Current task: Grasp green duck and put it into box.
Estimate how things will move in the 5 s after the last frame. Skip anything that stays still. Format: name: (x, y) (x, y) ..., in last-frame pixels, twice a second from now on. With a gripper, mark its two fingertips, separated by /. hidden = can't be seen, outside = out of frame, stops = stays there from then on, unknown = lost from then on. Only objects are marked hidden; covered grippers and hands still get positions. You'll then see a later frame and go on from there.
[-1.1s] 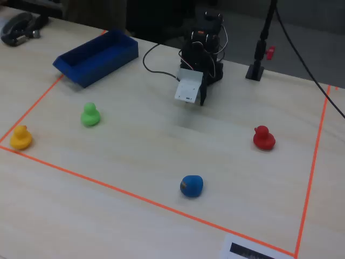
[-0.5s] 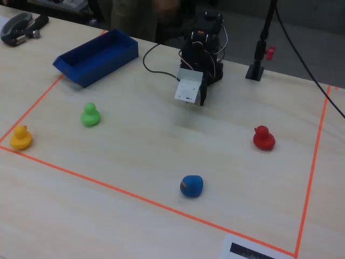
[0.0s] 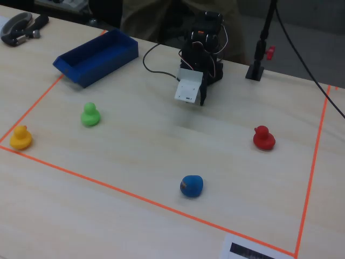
green rubber duck: (91, 115) (91, 115) (91, 115) (91, 115) (91, 115) (91, 115) (91, 115) (91, 115) (90, 115) (86, 108) (74, 92)
black robot gripper: (187, 103)/(202, 105) (187, 103)/(202, 105) (187, 103)/(202, 105) (187, 103)/(202, 106) (181, 102)/(195, 106) (167, 101)/(179, 106) (82, 88)/(91, 101) (68, 98)/(77, 115) (80, 109)/(90, 124) (79, 105)/(88, 120) (68, 89)/(75, 103)

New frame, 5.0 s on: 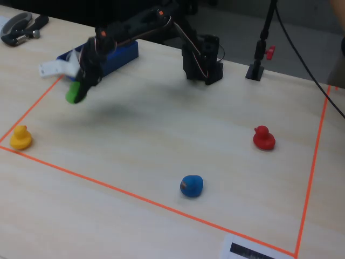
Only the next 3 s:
green rubber duck: (74, 92) (87, 44) (88, 45) (87, 57) (86, 63) stops
black robot gripper: (68, 89)/(75, 103) (84, 42)/(84, 54) (86, 37)/(84, 49) (84, 43)/(82, 55) (125, 67)/(125, 75) (181, 98)/(186, 98) (186, 101)/(191, 102)

